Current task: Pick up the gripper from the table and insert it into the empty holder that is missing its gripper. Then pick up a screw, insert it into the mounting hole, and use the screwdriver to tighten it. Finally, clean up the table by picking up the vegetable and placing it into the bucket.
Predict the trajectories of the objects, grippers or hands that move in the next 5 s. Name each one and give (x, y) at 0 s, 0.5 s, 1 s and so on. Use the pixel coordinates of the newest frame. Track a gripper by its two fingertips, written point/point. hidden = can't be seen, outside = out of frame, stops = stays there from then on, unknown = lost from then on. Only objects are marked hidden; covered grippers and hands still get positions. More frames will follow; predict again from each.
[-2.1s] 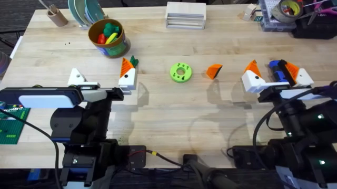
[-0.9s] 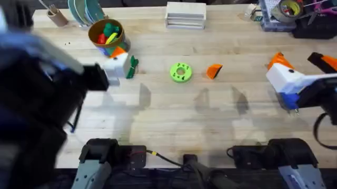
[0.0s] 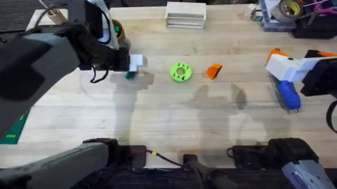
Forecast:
left gripper: (97, 61)/(134, 62) (95, 61)/(133, 61) (84, 55)/(136, 55) (82, 50)/(139, 54) (80, 46)/(142, 54) (78, 43)/(142, 50) (67, 30)/(138, 44) (74, 48)/(141, 57) (83, 49)/(146, 60) (92, 51)/(151, 62) (100, 53)/(156, 65)
right gripper: (275, 49)/(308, 51) (275, 49)/(308, 51) (275, 49)/(308, 51) (267, 71)/(301, 74) (259, 93)/(295, 97) stops

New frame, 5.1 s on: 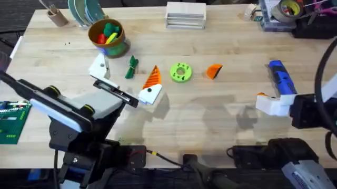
left gripper: (102, 53)/(156, 65) (111, 58)/(161, 72) (117, 62)/(163, 78) (117, 62)/(163, 78) (128, 67)/(170, 91) (143, 73)/(179, 108) (152, 77)/(184, 118) stops
right gripper: (259, 93)/(295, 97) (259, 93)/(295, 97) (259, 93)/(295, 97) (259, 93)/(295, 97) (259, 93)/(295, 97) (259, 93)/(295, 97) (258, 87)/(293, 90) (253, 71)/(286, 72) (223, 78)/(251, 74) (210, 73)/(236, 67) (209, 72)/(232, 66)

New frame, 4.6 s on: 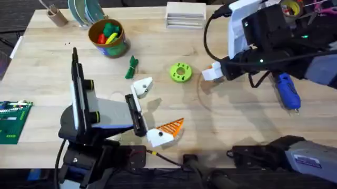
orange gripper finger: (214, 71) (214, 71) (214, 71) (214, 71) (214, 72) (216, 69) (205, 68) (175, 79) (164, 83) (157, 83) (151, 82)
left gripper: (152, 78)/(184, 118) (152, 78)/(184, 118) (152, 78)/(184, 118) (152, 78)/(184, 118) (152, 78)/(184, 118) (152, 78)/(184, 118) (152, 78)/(184, 118) (152, 78)/(184, 118) (151, 77)/(184, 115) (147, 75)/(182, 109) (143, 74)/(179, 104)
right gripper: (209, 71)/(234, 65) (209, 72)/(231, 67) (210, 72)/(226, 67) (211, 72)/(223, 68) (213, 72)/(220, 69) (216, 67)/(221, 67) (206, 64)/(209, 68) (178, 72)/(181, 78) (167, 75)/(171, 83) (159, 73)/(164, 83) (151, 73)/(156, 83)

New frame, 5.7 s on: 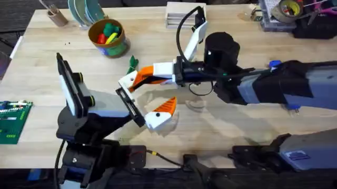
orange gripper finger: (141, 80) (146, 83) (150, 85) stops
left gripper: (137, 71)/(176, 97) (142, 73)/(179, 103) (147, 76)/(182, 109) (155, 78)/(183, 110) (163, 80)/(183, 110) (167, 82)/(183, 110) stops
right gripper: (138, 72)/(144, 82) (142, 78)/(148, 88) (145, 83)/(152, 93) (158, 64)/(165, 74) (173, 39)/(180, 48) (183, 36)/(192, 40) (185, 66)/(200, 60) (182, 74)/(195, 66) (178, 82)/(190, 72) (179, 82)/(187, 74) (181, 79)/(185, 75)

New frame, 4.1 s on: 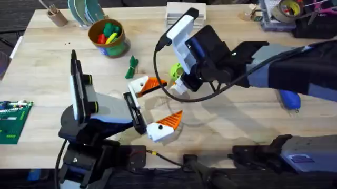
right gripper: (177, 84)/(189, 74) (179, 81)/(187, 74) (181, 79)/(185, 75) (184, 78)/(187, 75) (188, 74)/(191, 72) (188, 62)/(190, 59) (170, 55)/(173, 52) (145, 73)/(148, 71) (140, 84)/(143, 82) stops

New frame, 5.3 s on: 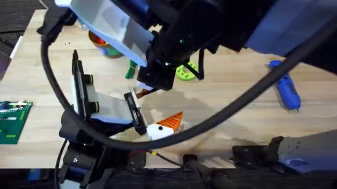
orange gripper finger: (152, 87) (152, 87) (152, 87) (152, 87) (152, 87) (152, 87) (152, 87) (152, 87) (155, 90) (160, 97) (161, 98)
small black screw: hidden hidden hidden hidden hidden hidden hidden (143, 85) (145, 90) (148, 98) (148, 99)
left gripper: (168, 83)/(183, 111) (168, 83)/(183, 111) (168, 83)/(183, 111) (168, 83)/(183, 111) (168, 83)/(183, 112) (168, 83)/(183, 112) (168, 83)/(183, 112) (168, 83)/(183, 112) (171, 88)/(181, 107) (174, 95)/(176, 99) (174, 96)/(175, 97)
right gripper: (142, 86)/(145, 83) (142, 86)/(145, 83) (142, 86)/(145, 83) (142, 86)/(144, 83) (141, 86)/(144, 83) (141, 88)/(145, 82) (140, 92)/(149, 74) (148, 71)/(161, 46) (189, 45)/(211, 29) (248, 29)/(285, 26) (272, 49)/(308, 55)

